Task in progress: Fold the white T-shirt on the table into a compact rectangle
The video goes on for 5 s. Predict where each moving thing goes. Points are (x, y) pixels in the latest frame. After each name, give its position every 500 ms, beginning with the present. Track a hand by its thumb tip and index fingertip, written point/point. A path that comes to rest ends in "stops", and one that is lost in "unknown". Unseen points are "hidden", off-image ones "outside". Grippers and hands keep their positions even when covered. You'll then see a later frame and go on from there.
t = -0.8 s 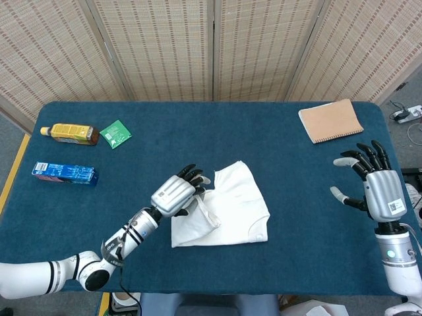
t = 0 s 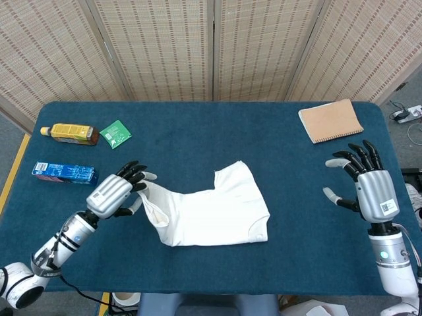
white T-shirt: (216, 211) (185, 207) (166, 206) (175, 207) (187, 208) (191, 208) (193, 208) (194, 208) stops
left robot hand: (140, 199)/(156, 177) (100, 195)/(116, 172) (83, 192)/(97, 170) (112, 190)/(124, 171) (152, 194)/(163, 176) (178, 200)/(187, 184) (201, 205)/(208, 192) (209, 207)/(215, 195) (217, 210)/(222, 198) (224, 209)/(229, 196) (229, 211)/(237, 190)
right robot hand: (324, 189)/(326, 164) (317, 189)/(318, 164) (312, 189)/(312, 164) (318, 190)/(319, 165) (327, 189)/(329, 164) (332, 188)/(335, 164) (336, 188)/(340, 163) (340, 187)/(344, 163) (344, 188)/(347, 163) (347, 188)/(351, 164) (348, 188)/(352, 164)

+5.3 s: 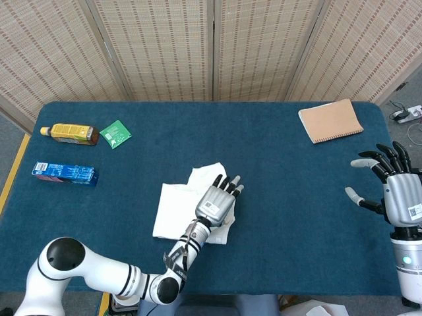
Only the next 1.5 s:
left robot hand: (228, 218)/(242, 187) (201, 205)/(214, 167) (162, 194)/(165, 154) (101, 205)/(93, 166)
right robot hand: (347, 188)/(351, 163) (344, 190)/(347, 166) (342, 196)/(340, 176) (340, 205)/(335, 188)

